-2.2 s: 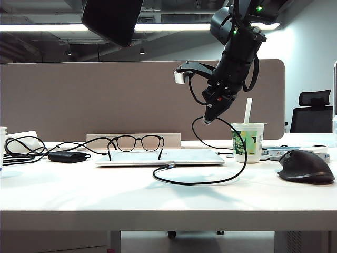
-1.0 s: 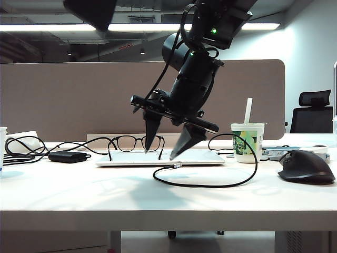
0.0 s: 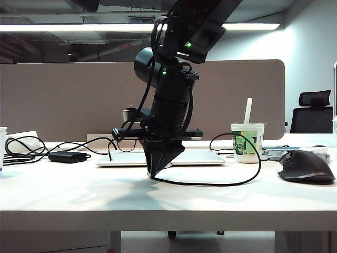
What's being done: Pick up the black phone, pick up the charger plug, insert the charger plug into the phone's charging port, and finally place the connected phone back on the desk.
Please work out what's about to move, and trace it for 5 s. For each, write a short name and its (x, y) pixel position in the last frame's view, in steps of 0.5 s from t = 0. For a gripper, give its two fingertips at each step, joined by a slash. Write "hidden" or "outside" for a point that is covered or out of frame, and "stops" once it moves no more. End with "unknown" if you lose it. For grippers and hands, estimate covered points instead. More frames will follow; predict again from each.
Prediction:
silver charger plug with black cable: (166, 166) (146, 169) (148, 168) (148, 168) (149, 168) (149, 168) (149, 168) (147, 168) (144, 169) (138, 165) (133, 154)
robot's right gripper: (148, 179)/(150, 179) (159, 167)/(160, 166) (165, 169)/(168, 165) (132, 127)/(151, 131) (141, 149)/(155, 154) (137, 157)/(159, 164) (135, 163)/(157, 167) (136, 164)/(155, 167) (141, 172)/(142, 172) (149, 170)/(150, 170) (157, 153)/(158, 152)

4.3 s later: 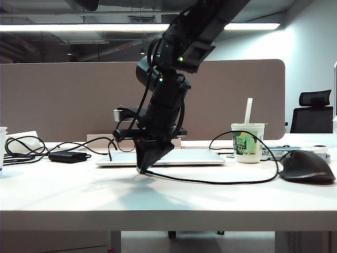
silver charger plug with black cable: (140, 169) (135, 159) (131, 149) (126, 150) (129, 159) (132, 170) (133, 181) stops
robot's right gripper: (138, 174)/(140, 173) (156, 160)/(157, 159) (136, 149)/(136, 148) (100, 138)/(101, 137) (129, 162)/(128, 160) (127, 170)/(127, 162) (141, 142)/(163, 145) (135, 141)/(150, 152) (129, 175)/(139, 184) (129, 170)/(136, 180) (134, 176)/(141, 185)

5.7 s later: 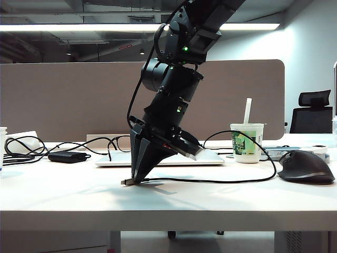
silver charger plug with black cable: (129, 182) (143, 178) (163, 166) stops
white and green cup with straw: (247, 142) (243, 142) (231, 141) (226, 142) stops
robot's right gripper: (135, 184)/(137, 185) (148, 177)/(150, 178) (182, 92)/(183, 93) (165, 114)/(175, 122) (151, 133)/(156, 140) (158, 130)/(162, 137) (170, 145)/(170, 145) (161, 147)/(161, 150) (165, 154)/(164, 162) (166, 161)/(165, 169) (163, 165)/(163, 171)

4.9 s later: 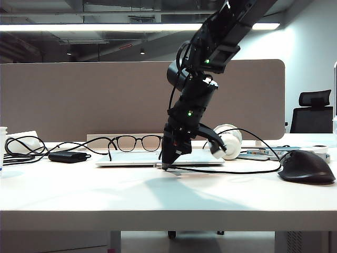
silver charger plug with black cable: (160, 166) (160, 167) (161, 162) (161, 157) (154, 168) stops
robot's right gripper: (164, 164)/(163, 171) (164, 169)/(164, 170) (165, 171)/(165, 172) (165, 150)/(166, 150) (162, 148)/(163, 151) (155, 152)/(154, 159) (158, 167)/(157, 173) (159, 170)/(158, 174) (156, 154)/(155, 157) (160, 170)/(159, 175) (157, 154)/(156, 159)

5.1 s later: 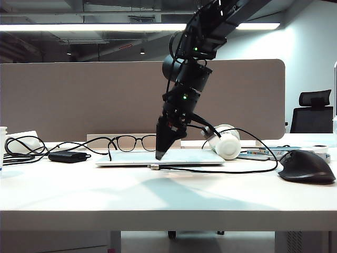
silver charger plug with black cable: (154, 167) (154, 167) (154, 167) (153, 167) (153, 168) (150, 166) (150, 166) (146, 159) (127, 119) (124, 62) (134, 16)
robot's right gripper: (158, 156)/(157, 161) (159, 164)/(158, 169) (158, 167)/(157, 172) (156, 169)/(155, 172) (156, 170)/(156, 171) (150, 164)/(151, 165) (150, 166)/(151, 167) (154, 167)/(156, 168) (112, 120)/(114, 123) (122, 60)/(123, 63) outside/(132, 2)

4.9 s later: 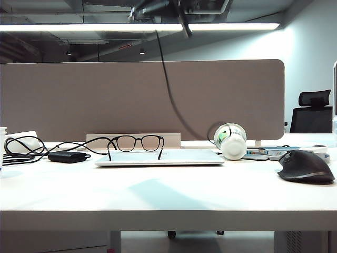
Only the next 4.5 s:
black phone: hidden hidden hidden (103, 3) (130, 4) hidden (139, 1) (133, 1) (132, 2) hidden
robot's right gripper: (132, 11)/(133, 14) outside outside outside outside outside outside outside outside outside

